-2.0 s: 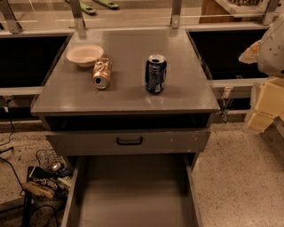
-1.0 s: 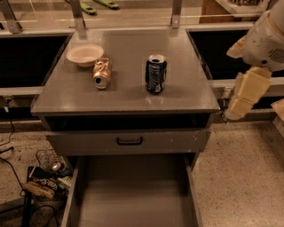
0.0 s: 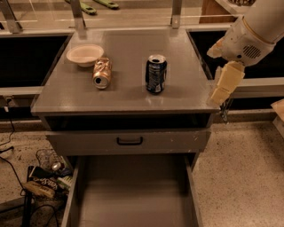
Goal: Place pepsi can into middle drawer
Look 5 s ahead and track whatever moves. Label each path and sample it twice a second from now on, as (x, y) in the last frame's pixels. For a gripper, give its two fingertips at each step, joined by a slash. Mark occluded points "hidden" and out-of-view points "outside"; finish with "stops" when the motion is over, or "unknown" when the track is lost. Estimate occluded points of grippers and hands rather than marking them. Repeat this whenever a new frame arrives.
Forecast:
robot gripper with yellow fingers: (211, 104)/(208, 54) (206, 100)/(202, 52) (203, 97)/(199, 53) (187, 89)/(187, 52) (176, 82)/(178, 51) (174, 81)/(176, 51) (165, 78)/(166, 51) (158, 78)/(158, 51) (154, 80)/(154, 53) (149, 82)/(150, 57) (146, 81)/(150, 59)

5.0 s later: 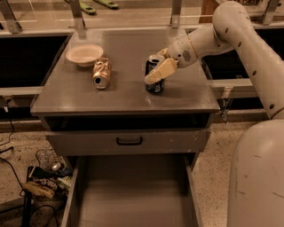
blue pepsi can: (156, 74) (153, 74) (153, 74) (153, 73) (157, 67) (170, 64) (185, 69) (194, 85) (194, 101) (191, 106) (187, 111)
robot gripper with yellow fingers: (146, 81)/(150, 59) (145, 77)/(148, 62) (144, 75)/(148, 62) (144, 73)/(148, 60) (147, 67)/(152, 53) (159, 64)/(164, 48) (173, 70)/(180, 51) (181, 89)/(190, 67) (182, 105)/(190, 83) (179, 110)/(187, 89) (176, 115)/(184, 94)

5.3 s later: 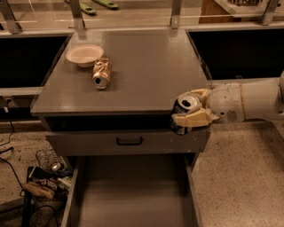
blue pepsi can: (184, 114) (185, 127) (181, 143) (176, 154) (173, 157) (167, 159) (163, 163) (161, 170) (158, 176) (155, 182) (152, 187)
robot gripper with yellow fingers: (173, 118)/(182, 98) (174, 132)/(182, 111) (170, 147)/(178, 126) (164, 158)/(173, 138) (161, 159)/(170, 141) (155, 161)/(165, 144) (151, 164)/(161, 147) (149, 171)/(158, 155) (146, 176)/(156, 161) (143, 181)/(153, 167) (140, 186)/(150, 172)

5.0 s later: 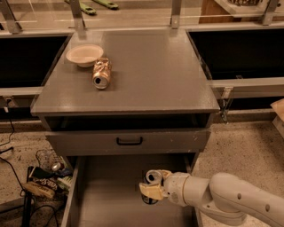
blue pepsi can: (152, 187) (150, 185) (148, 181) (147, 184) (144, 192) (143, 193) (143, 197) (143, 197) (143, 196) (143, 195) (142, 199)
robot gripper with yellow fingers: (140, 186)/(150, 172) (139, 184)/(149, 171) (138, 179)/(148, 168) (137, 181)/(147, 171) (134, 190)/(144, 179) (133, 191)/(144, 180) (133, 194)/(144, 184) (133, 194)/(144, 184) (133, 194)/(144, 184) (132, 192)/(144, 183) (131, 196)/(144, 187)

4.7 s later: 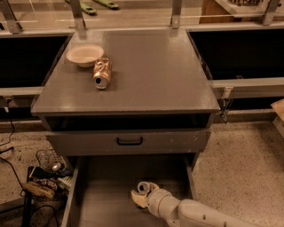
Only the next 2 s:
blue pepsi can: (142, 195) (142, 200) (142, 203) stops
robot gripper with yellow fingers: (132, 192)/(144, 183) (131, 197)/(144, 188) (130, 200)/(143, 192) stops

